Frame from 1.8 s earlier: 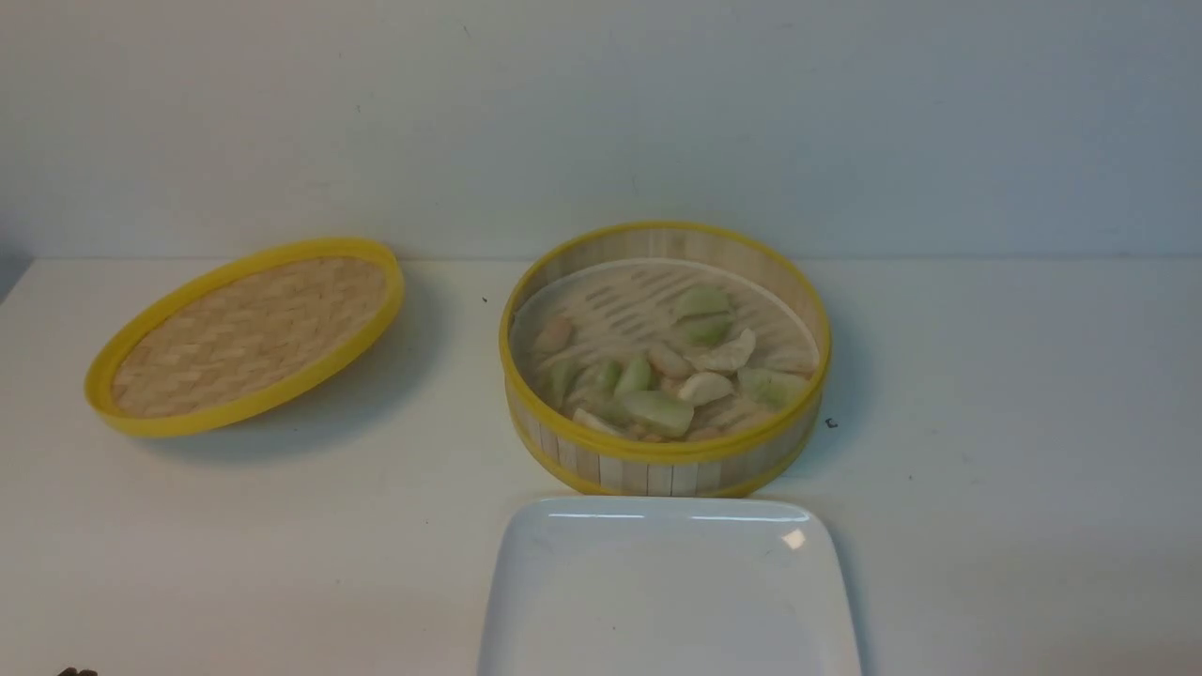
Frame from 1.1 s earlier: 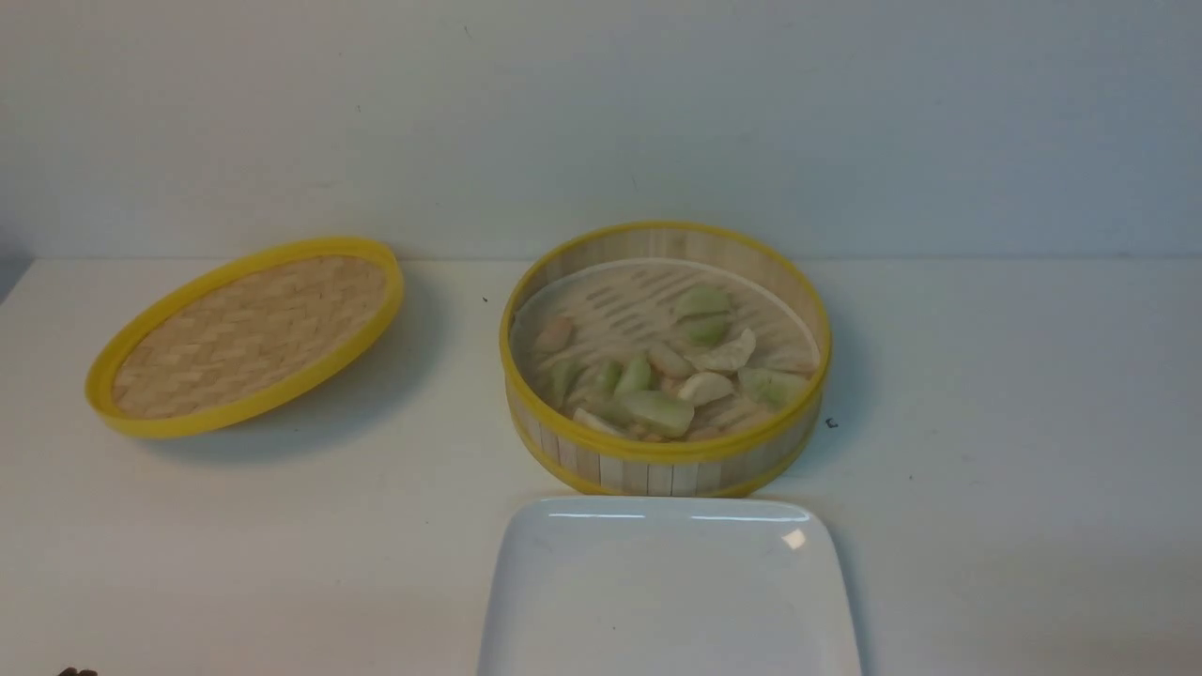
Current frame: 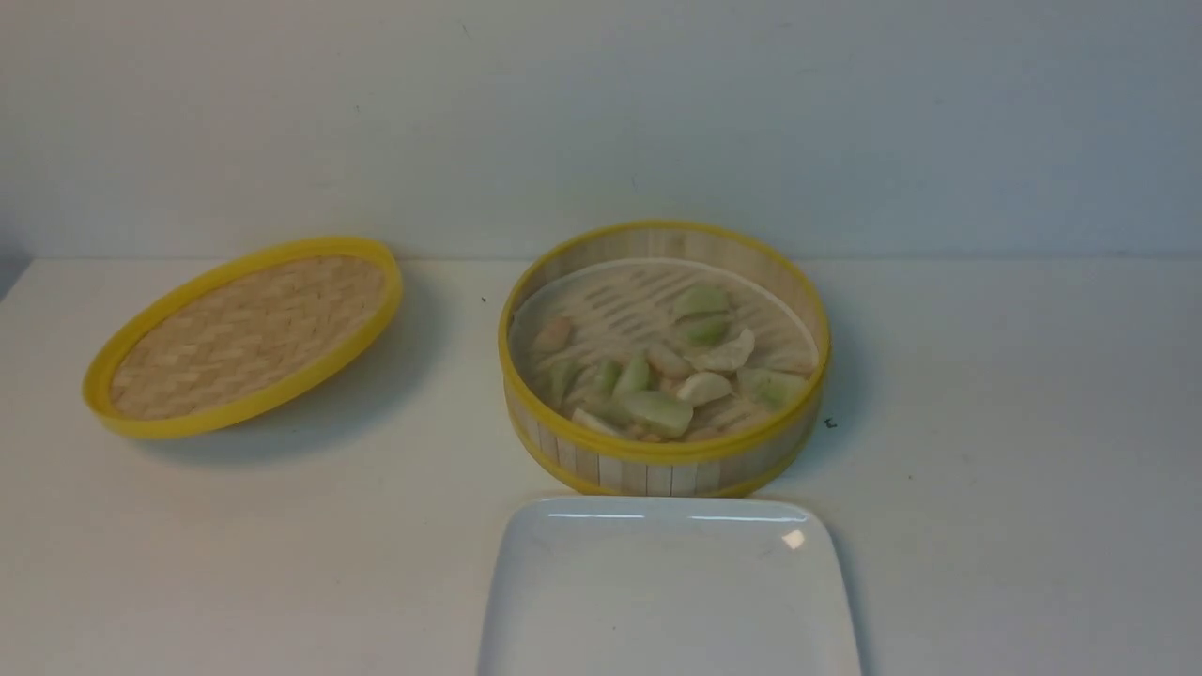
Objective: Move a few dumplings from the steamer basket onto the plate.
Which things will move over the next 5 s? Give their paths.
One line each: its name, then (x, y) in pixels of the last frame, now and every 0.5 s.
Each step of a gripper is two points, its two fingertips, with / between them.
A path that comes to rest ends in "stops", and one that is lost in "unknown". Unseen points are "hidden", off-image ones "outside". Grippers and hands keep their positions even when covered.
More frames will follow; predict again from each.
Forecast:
pale green dumpling: (772, 387) (772, 387) (772, 387) (772, 387) (772, 388) (769, 305) hidden hidden hidden hidden hidden
pale green dumpling: (560, 381) (560, 381) (560, 381) (560, 381) (560, 381) (560, 381) (560, 381) (560, 381) (560, 381) (552, 365) (542, 340)
robot's left gripper: outside (89, 534)/(89, 534) (281, 563)/(281, 563) (273, 600)/(273, 600) (267, 602)/(267, 602) (269, 589)/(269, 589) (283, 558)/(283, 558) (497, 356)/(497, 356) (567, 327)/(587, 335) (550, 353)/(587, 372) (556, 371)/(572, 381)
robot's right gripper: outside (1078, 57)/(1079, 57) (813, 305)/(825, 296) (731, 352)/(768, 325) (746, 405)/(774, 372) (740, 295)/(766, 277) (749, 537)/(778, 515) outside/(735, 674) outside/(780, 641) (849, 592)/(900, 551) (872, 586)/(923, 543)

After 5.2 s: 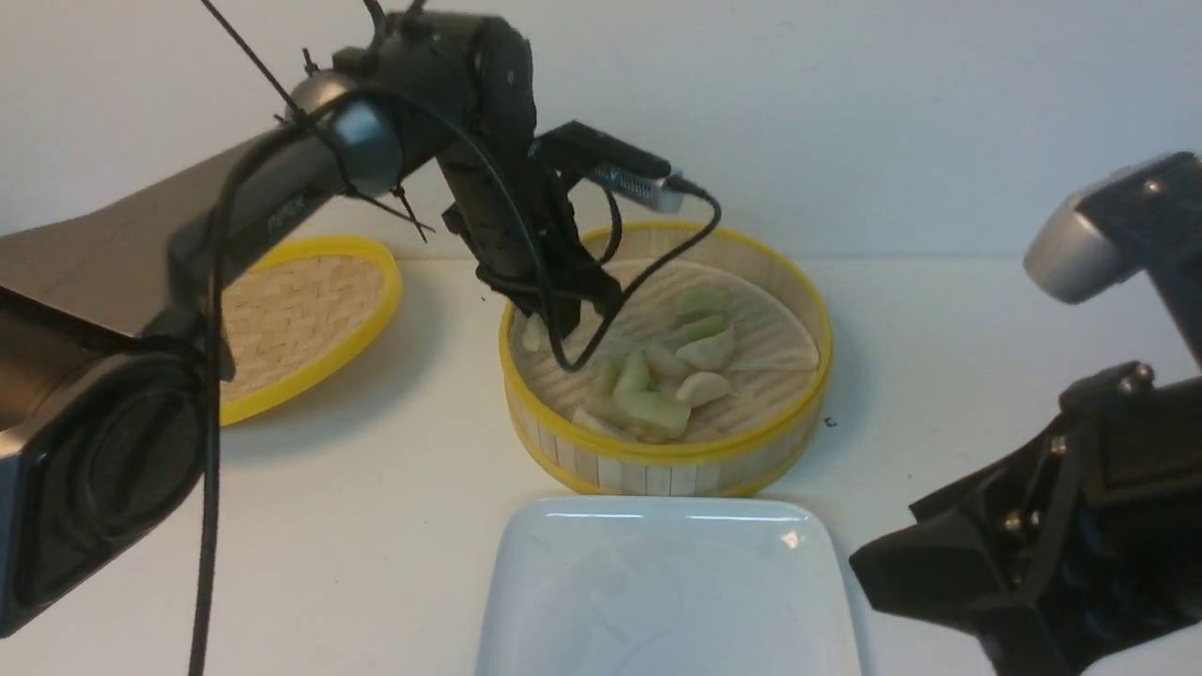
pale green dumpling: (537, 330) (582, 282) (640, 590) (657, 625) stops
robot's left gripper: (551, 317)/(567, 327) (602, 271)/(625, 282) (657, 572)/(676, 589) (653, 560)/(702, 599) (683, 342)/(683, 342) (406, 378)/(406, 378) (81, 463)/(81, 463) (62, 463)/(62, 463) (62, 463)/(62, 463) (72, 551)/(72, 551) outside
robot's right gripper: (877, 576)/(928, 533) outside outside outside outside outside outside outside outside outside outside

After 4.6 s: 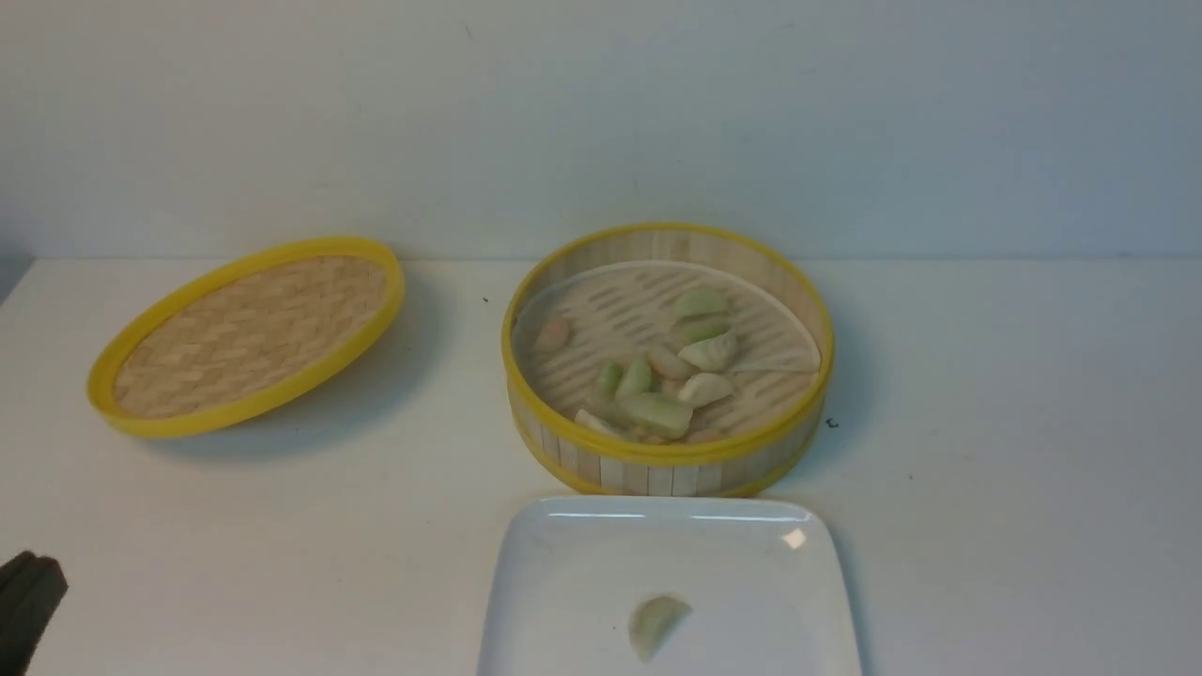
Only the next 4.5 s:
robot's left gripper: (50, 577)/(50, 577) outside stops

